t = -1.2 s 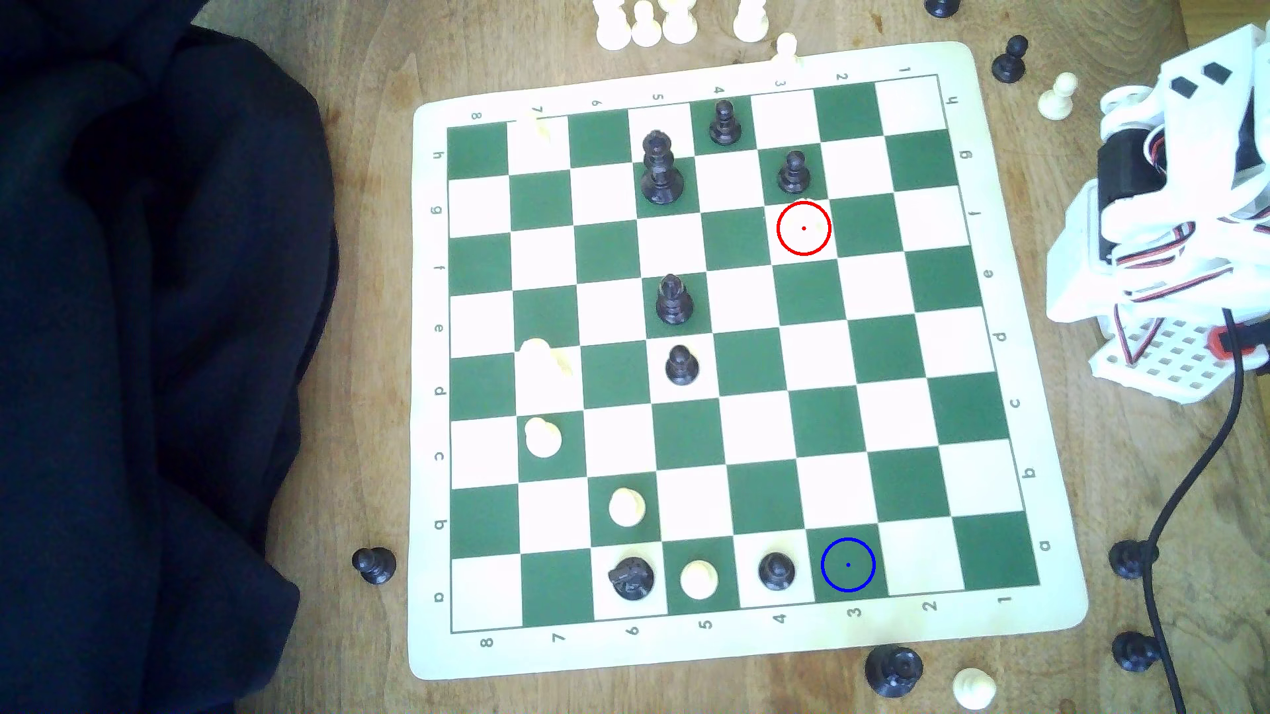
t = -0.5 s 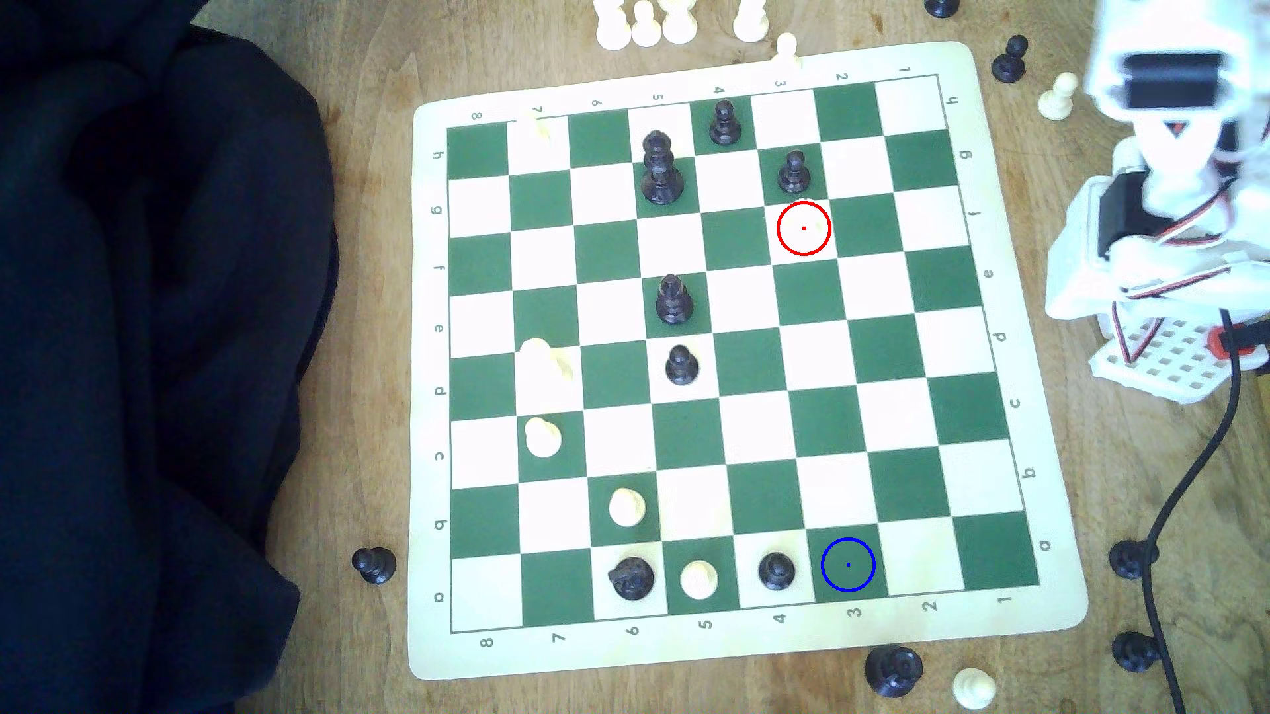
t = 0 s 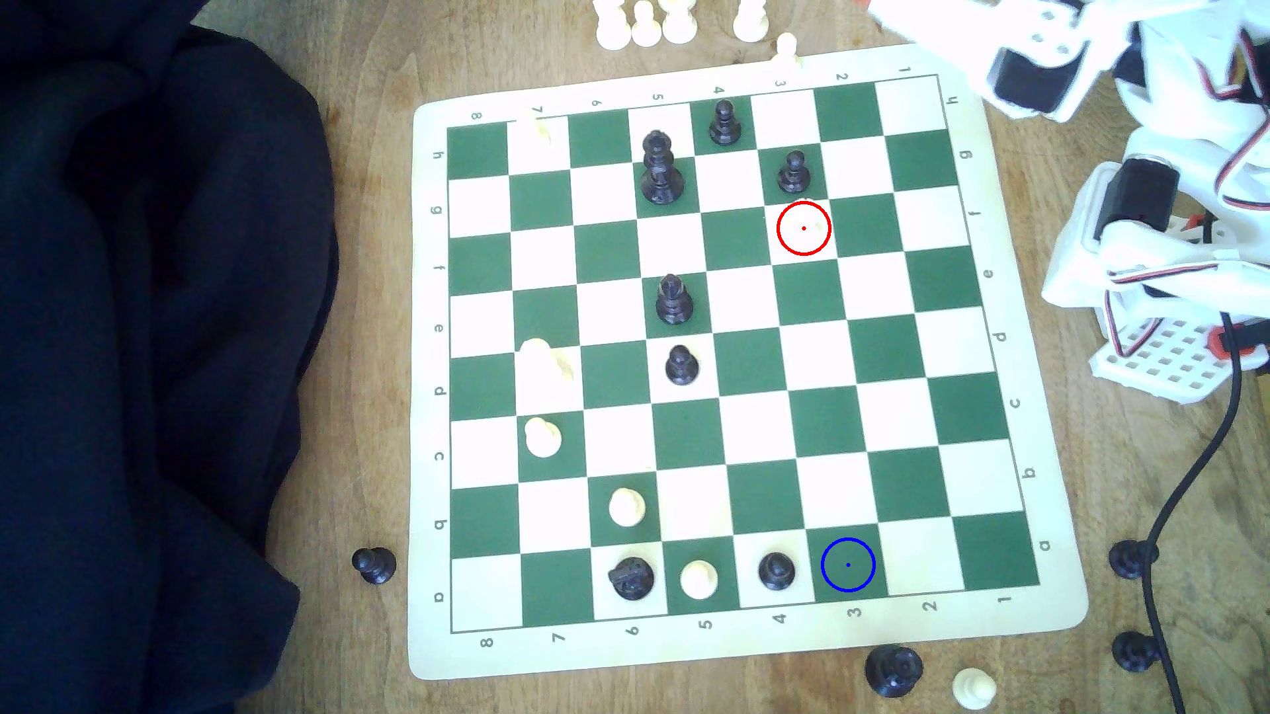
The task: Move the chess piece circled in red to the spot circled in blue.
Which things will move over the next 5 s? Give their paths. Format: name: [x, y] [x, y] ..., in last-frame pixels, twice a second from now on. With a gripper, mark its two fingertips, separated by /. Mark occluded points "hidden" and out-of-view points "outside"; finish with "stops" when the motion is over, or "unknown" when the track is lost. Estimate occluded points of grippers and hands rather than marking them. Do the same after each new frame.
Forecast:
white chess pawn: [802, 226] [802, 226] [802, 226] [802, 226] [802, 226] [802, 226] hidden hidden [796, 249] [794, 296] hidden
gripper: outside [812, 101]/[793, 158] [834, 145]/[809, 199] [820, 177]/[799, 225] [819, 206]/[804, 247] [811, 216]/[799, 252] [788, 211]/[777, 245] [789, 211]/[786, 221] [802, 198]/[802, 209] [809, 372]/[815, 383] [835, 502]/[843, 513]

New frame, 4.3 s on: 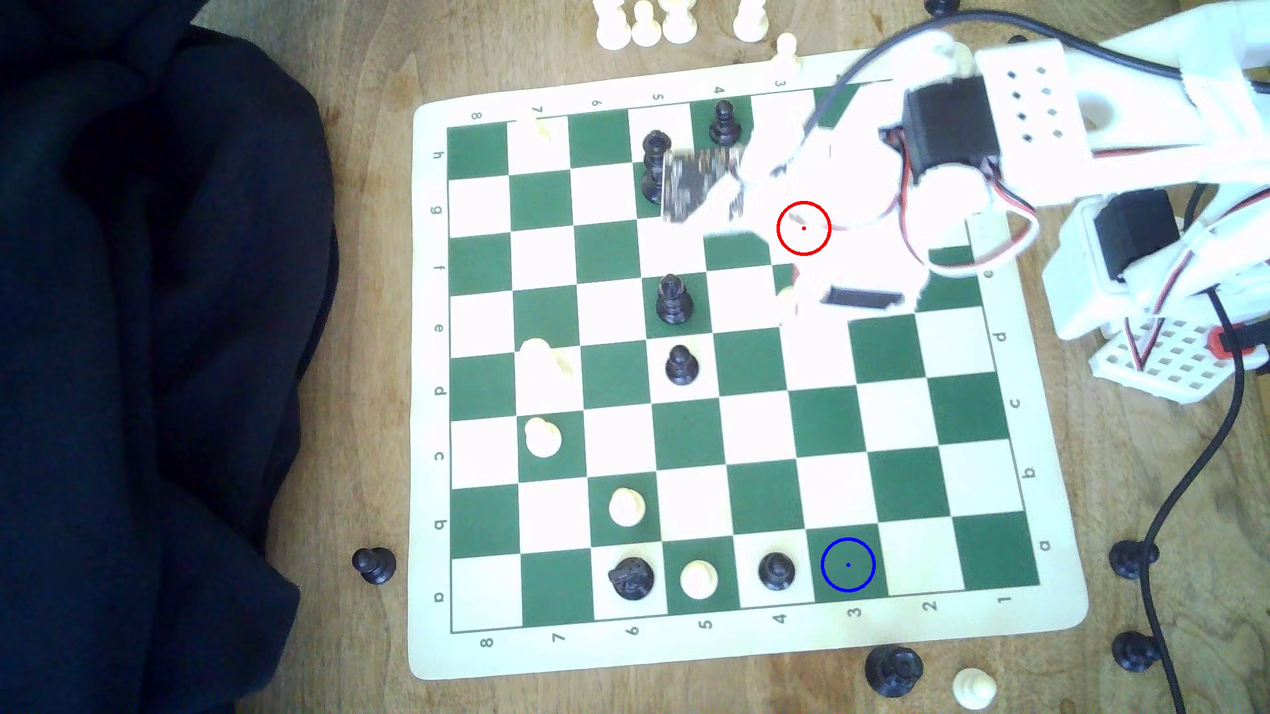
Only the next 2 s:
gripper: [798, 290]/[800, 302] [828, 472]/[835, 483] [845, 534]/[854, 544] [849, 553]/[858, 563] [837, 564]/[846, 574]

